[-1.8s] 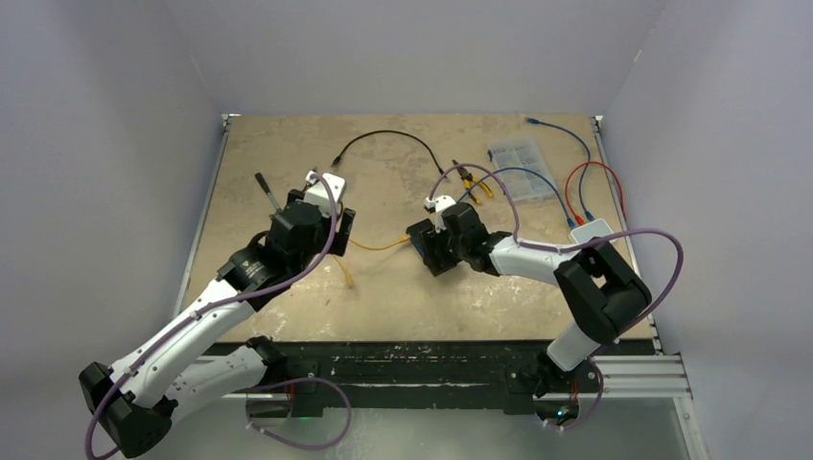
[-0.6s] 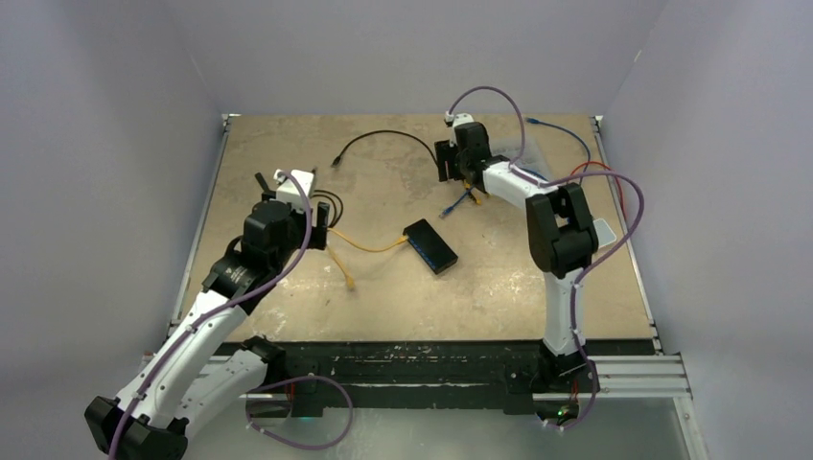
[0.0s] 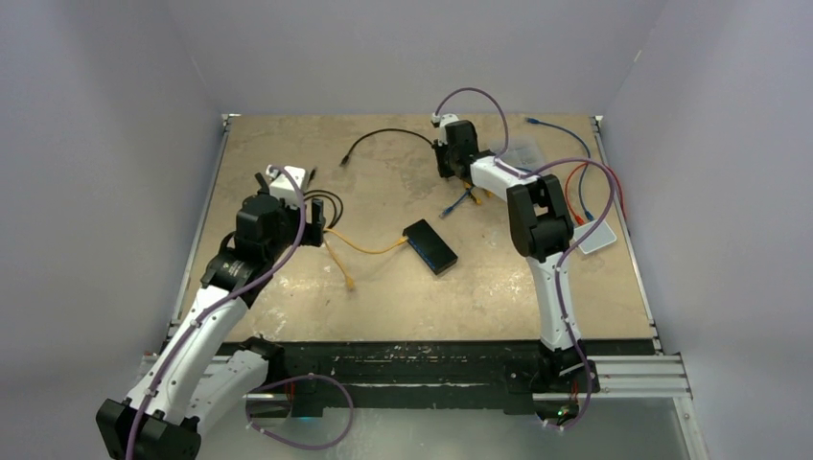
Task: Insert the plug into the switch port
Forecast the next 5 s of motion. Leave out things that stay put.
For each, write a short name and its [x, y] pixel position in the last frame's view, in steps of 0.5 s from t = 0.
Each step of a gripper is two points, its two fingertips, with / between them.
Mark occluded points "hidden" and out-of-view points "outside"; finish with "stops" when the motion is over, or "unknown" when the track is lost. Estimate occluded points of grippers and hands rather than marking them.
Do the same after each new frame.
short black cable: [393, 140] [375, 127] [313, 168] [311, 226] [316, 254] [318, 272] [311, 253] [305, 243] [308, 268] [313, 273] [314, 274]
robot's left gripper: [293, 212]/[323, 219] [289, 212]/[320, 217] [276, 197]/[310, 205] [327, 205]/[348, 220] [360, 223]/[372, 237] [379, 244]/[380, 245] [362, 244]/[363, 246] [349, 213]/[350, 215] [359, 250]/[359, 252] [364, 253]/[364, 255] [365, 253]/[365, 255]
robot's right gripper: [440, 168]/[442, 168] [425, 147]/[427, 146] [377, 183]/[378, 182] [386, 224]/[387, 222] [383, 233]/[383, 231] [382, 238]/[383, 233] [410, 235]/[420, 207] [403, 248]/[406, 217] [398, 246]/[398, 217] [393, 248]/[390, 229] [392, 252]/[389, 237]

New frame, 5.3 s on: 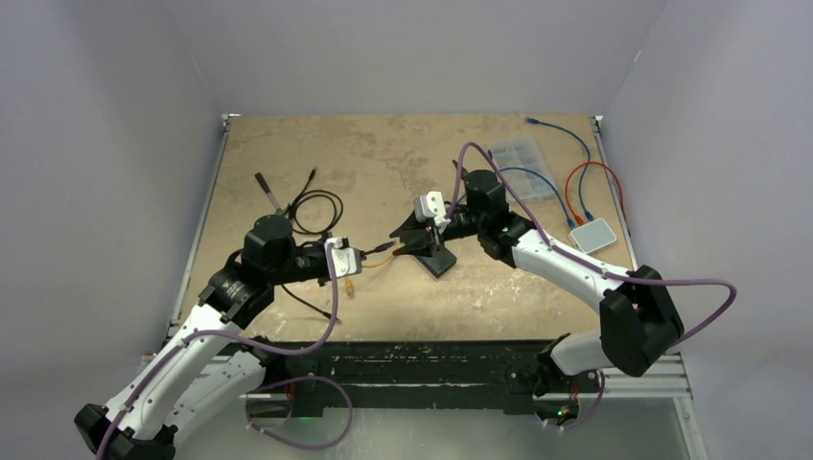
black network switch: [431, 249] [431, 249] [431, 249] [431, 249] [431, 249] [431, 249] [429, 250] [427, 250] [423, 251] [412, 252] [404, 253]
short black cable: [315, 274] [316, 276] [321, 279] [320, 281] [318, 283] [316, 285] [318, 291] [319, 297] [321, 302] [324, 307] [327, 311]
yellow cable: [360, 263] [360, 263] [360, 263] [360, 263] [360, 263] [360, 263] [360, 264] [360, 265] [357, 266] [343, 266] [332, 265]
robot's left gripper: [366, 255]/[366, 256] [367, 255]/[367, 257] [370, 249]/[374, 265] [379, 239]/[384, 254] [384, 242]/[385, 246] [376, 241]/[378, 244] [368, 246]/[370, 248] [372, 250]/[374, 251] [379, 257]/[382, 258] [381, 269]/[384, 272] [383, 270]/[386, 272]
robot's right gripper: [392, 251]/[389, 236] [391, 245]/[390, 242] [391, 245]/[390, 241] [390, 242]/[389, 238] [390, 241]/[389, 238] [395, 241]/[406, 207] [419, 250]/[445, 231] [423, 265]/[450, 248] [417, 276]/[443, 258] [415, 277]/[435, 262] [403, 266]/[421, 253]

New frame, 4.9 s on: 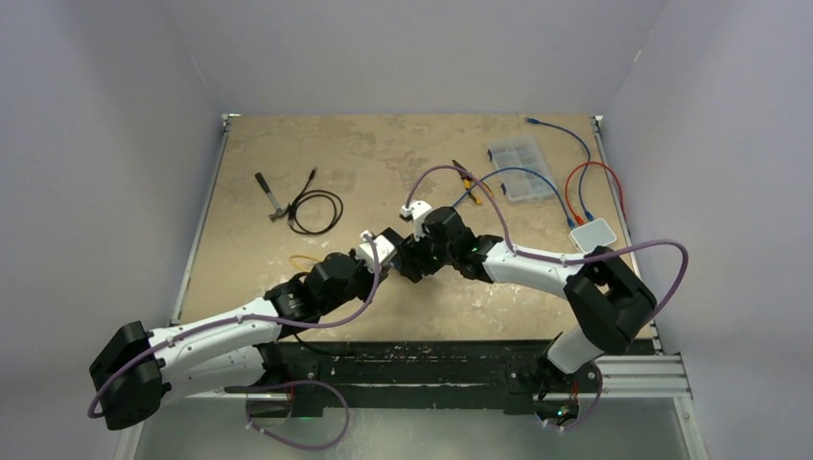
robot's left gripper: [384, 270]/[386, 272] [382, 267]/[384, 269] [383, 265]/[386, 267] [381, 257]/[384, 259] stops

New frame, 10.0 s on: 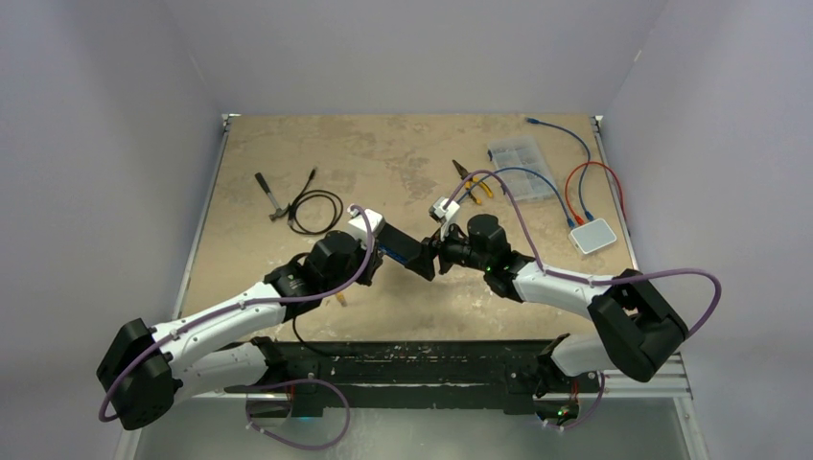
yellow cable: [335, 268] [335, 268] [335, 269] [335, 269] [327, 271] [322, 273] [321, 272] [337, 261] [348, 248] stops
robot's left gripper: [378, 258]/[380, 259] [378, 257]/[381, 259] [379, 259]/[382, 261] [380, 259]/[383, 261] [381, 261]/[383, 263] [377, 266]/[380, 268] [375, 268]/[378, 270] [369, 240]/[385, 249] [318, 226]/[348, 228] [300, 204]/[324, 200] [305, 172]/[320, 169]
robot's right gripper: [405, 263]/[419, 247] [405, 263]/[418, 247] [405, 265]/[418, 248] [405, 266]/[418, 249] [403, 270]/[416, 252] [396, 276]/[409, 258] [394, 277]/[408, 259] [403, 255]/[421, 241] [414, 259]/[432, 246] stops

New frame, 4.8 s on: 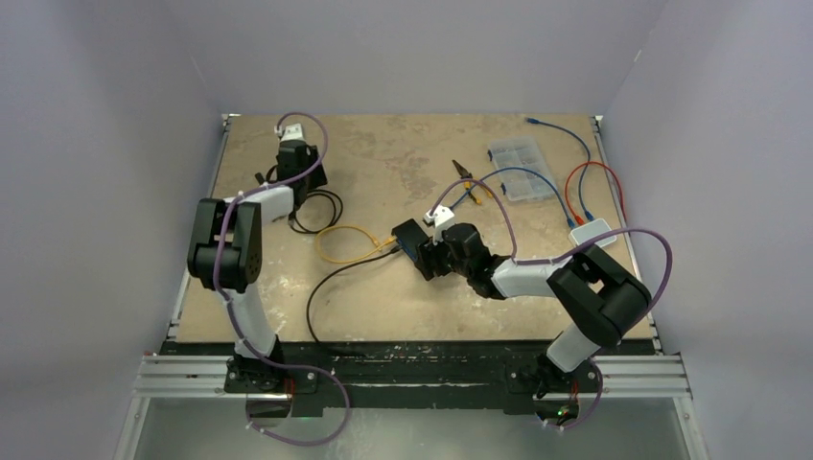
coiled black cable: [314, 208] [313, 206] [311, 204] [281, 172] [317, 228] [339, 260] [346, 272] [346, 276] [346, 276] [348, 277] [353, 280]
robot's left gripper: [304, 178]/[320, 174] [306, 176]/[313, 174] [300, 172]/[302, 171] [246, 89]/[249, 89] [316, 172]/[318, 172] [354, 210]/[355, 211] [362, 219]/[364, 220] [365, 227]/[366, 229] [367, 228]/[368, 230] [368, 229]/[369, 232] [367, 227]/[375, 239]
robot's right gripper: [417, 261]/[436, 249] [415, 263]/[439, 248] [416, 259]/[440, 245] [417, 255]/[442, 240] [415, 246]/[436, 225] [408, 239]/[425, 218] [384, 231]/[397, 217] [372, 228]/[381, 219] [371, 224]/[376, 219] [372, 219]/[374, 218] [378, 223]/[378, 223]

